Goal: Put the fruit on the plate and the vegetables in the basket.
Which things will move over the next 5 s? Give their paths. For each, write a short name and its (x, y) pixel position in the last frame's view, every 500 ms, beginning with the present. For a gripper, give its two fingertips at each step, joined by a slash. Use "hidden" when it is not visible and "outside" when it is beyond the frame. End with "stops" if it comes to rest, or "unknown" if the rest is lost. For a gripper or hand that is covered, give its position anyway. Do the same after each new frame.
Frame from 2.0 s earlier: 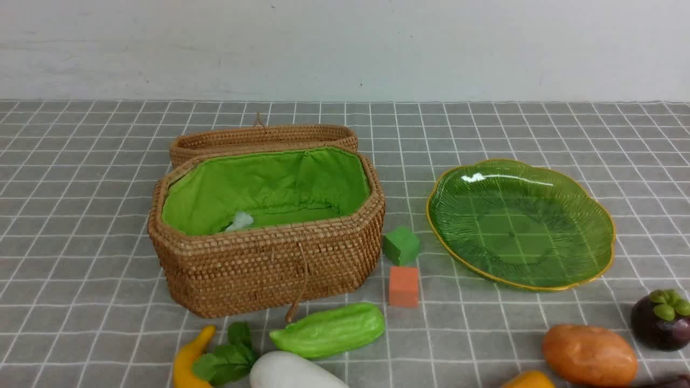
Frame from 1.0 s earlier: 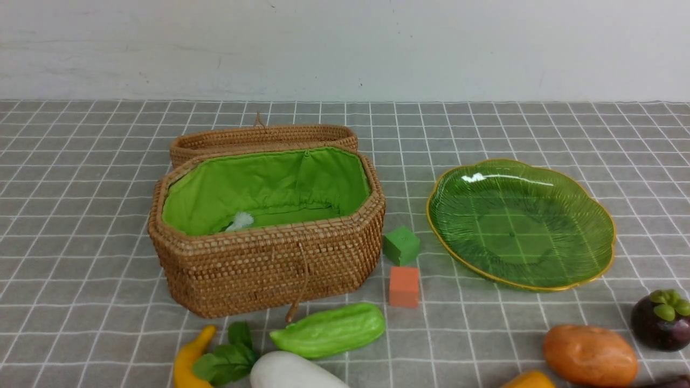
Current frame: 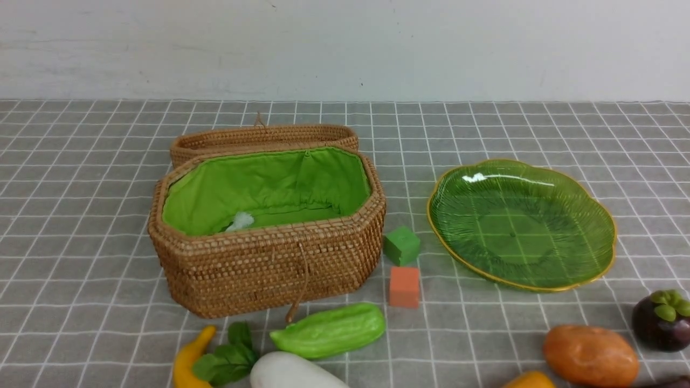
orange mango: (527, 385) (527, 385) (527, 385) (527, 385) (527, 385) (517, 365) (483, 270) (515, 207) (532, 226) (536, 239) (513, 238)
purple mangosteen: (661, 321) (661, 321) hidden hidden hidden hidden (661, 321) (661, 321) (661, 321) (660, 321) (651, 291)
robot's right gripper: outside outside (569, 360)/(605, 344) (515, 345)/outside (510, 378)/outside outside (461, 194)/(502, 219) (493, 188)/(530, 212) (517, 186)/(563, 202) (660, 258)/outside (627, 313)/(683, 329)

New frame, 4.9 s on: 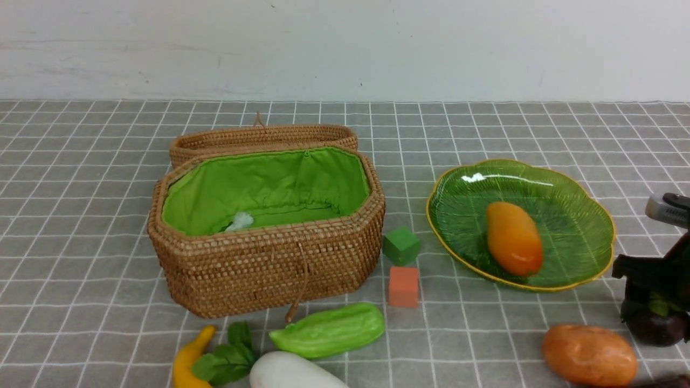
purple mangosteen: (655, 318) (635, 185) (576, 206) (555, 222) (556, 223) (556, 223) hidden hidden (556, 223) stops
brown potato: (590, 355) (590, 355) (590, 355) (590, 355) (590, 355) (592, 355) (571, 313) (457, 213) (310, 155) (261, 214) (237, 239)
robot's right gripper: (626, 314)/(683, 331) (611, 186)/(662, 200) (543, 201)/(584, 212) (561, 210)/(611, 219) (561, 344)/(595, 303) (558, 369)/(583, 322) (570, 342)/(593, 304) (430, 206)/(455, 173) (308, 144)/(338, 128) (407, 117)/(459, 98) (608, 303)/(680, 337)

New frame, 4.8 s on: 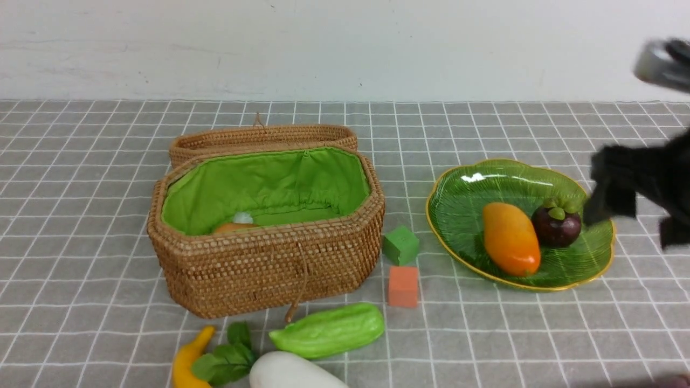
orange mango: (511, 238) (511, 238) (504, 235) (477, 221) (451, 207) (444, 203) (448, 203) (453, 203) stops
purple mangosteen: (556, 223) (556, 223) (551, 221) (531, 212) (511, 203) (505, 200) (505, 200) (506, 199) (506, 199) hidden (506, 199)
dark purple eggplant: (652, 386) hidden hidden hidden (458, 172) (413, 185) (344, 205) (302, 221) (296, 226) stops
green bitter gourd: (329, 331) (329, 331) (329, 331) (329, 331) (329, 331) (329, 331) (329, 331) (329, 331) (329, 332) (327, 312) (307, 227)
green leaf-shaped plate: (522, 224) (522, 224) (517, 221) (498, 209) (479, 197) (472, 193) stops
robot's right gripper: (587, 219)/(657, 237) (579, 384)/outside outside outside (522, 269)/(554, 270) (344, 189)/(368, 177) (323, 193)/(358, 180) (354, 263)/(369, 215) (356, 339)/(343, 288) (362, 340)/(355, 305) (326, 240)/(326, 201)

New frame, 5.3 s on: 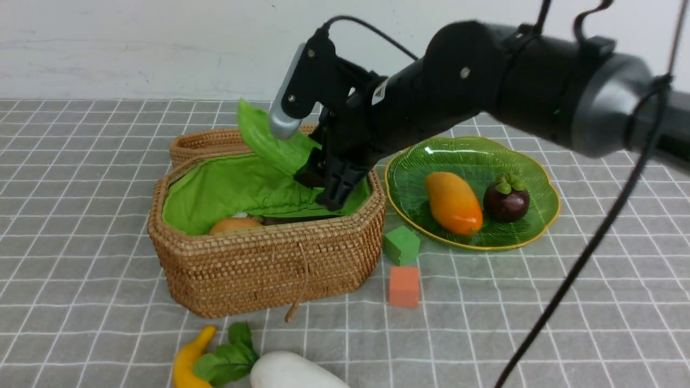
green bitter gourd: (282, 143) (285, 184) (280, 211) stops
white radish with green leaves: (280, 372) (280, 372) (280, 372) (279, 371) (277, 369) (276, 369) (278, 367) (290, 303) (274, 69) (290, 136) (300, 182)
robot's right gripper: (302, 178)/(315, 145) (301, 193)/(335, 150) (333, 384)/(361, 339) outside/(340, 376) (332, 379)/(332, 378) outside/(319, 379) outside/(300, 354) (279, 333)/(306, 287) (276, 101)/(313, 72) (291, 159)/(328, 122) (279, 234)/(321, 197)

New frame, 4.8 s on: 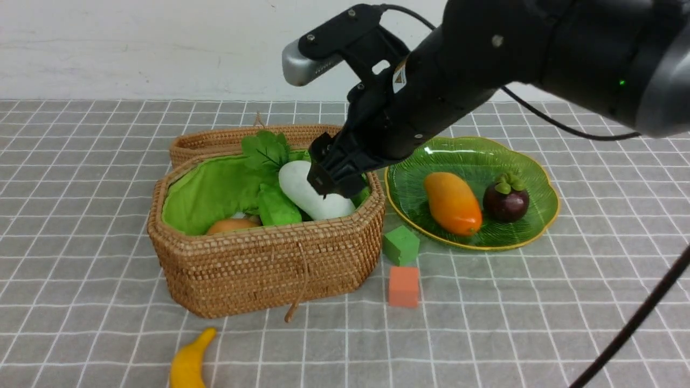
yellow banana: (190, 372) (190, 372) (194, 379) (167, 351) (396, 78) (411, 148) (425, 171) stops
robot's right gripper: (316, 182)/(360, 145) outside/(263, 356) outside outside/(196, 362) (376, 101)/(402, 98) (405, 157)/(426, 167) (404, 149)/(449, 164) (505, 72)/(523, 74) (522, 266)/(522, 266) (595, 260)/(595, 260) outside

